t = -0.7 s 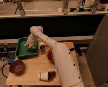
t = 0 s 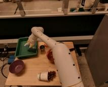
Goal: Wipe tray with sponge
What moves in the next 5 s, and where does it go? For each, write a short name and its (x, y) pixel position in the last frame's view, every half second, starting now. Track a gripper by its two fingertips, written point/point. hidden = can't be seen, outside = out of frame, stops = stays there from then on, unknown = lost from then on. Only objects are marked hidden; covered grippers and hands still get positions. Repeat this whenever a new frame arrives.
blue-green sponge: (32, 50) (32, 50) (31, 49) (31, 49) (31, 48) (31, 48) (29, 49) (26, 50) (24, 51) (25, 51) (29, 51)
robot's right gripper: (29, 46)/(28, 45) (29, 45)/(28, 45) (29, 45)/(28, 45) (29, 45)/(28, 45) (30, 45)/(29, 44) (30, 45)/(30, 44) (28, 47)/(28, 46) (26, 48)/(26, 47) (25, 49)/(25, 49) (27, 51)/(26, 50) (32, 50)/(31, 50)

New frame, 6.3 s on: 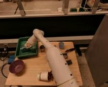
blue-green sponge: (25, 49) (23, 52) (24, 53) (29, 52) (30, 50) (28, 48) (25, 48) (23, 52) (25, 53) (28, 53) (28, 50)
robot's right gripper: (27, 48)/(26, 47) (24, 50)/(24, 50) (26, 52)/(26, 51) (32, 50)/(31, 50) (32, 48)/(32, 47) (29, 46)/(29, 45) (26, 46)/(26, 46) (24, 51)/(23, 50) (28, 52)/(27, 51) (30, 51)/(29, 51) (29, 48)/(29, 47)

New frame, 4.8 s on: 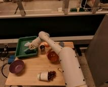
blue-green sponge: (29, 51) (28, 48) (25, 49) (22, 50) (23, 53) (27, 53) (28, 51) (26, 49) (22, 50) (23, 51) (25, 53)
robot's right gripper: (30, 49)/(29, 48) (29, 47)/(29, 46) (26, 46)/(26, 45) (23, 49)/(23, 48) (24, 51)/(24, 51) (30, 51)/(29, 51) (30, 50)/(30, 49) (28, 47)/(28, 47) (24, 47)/(24, 47) (22, 51)/(22, 50) (26, 52)/(26, 51)

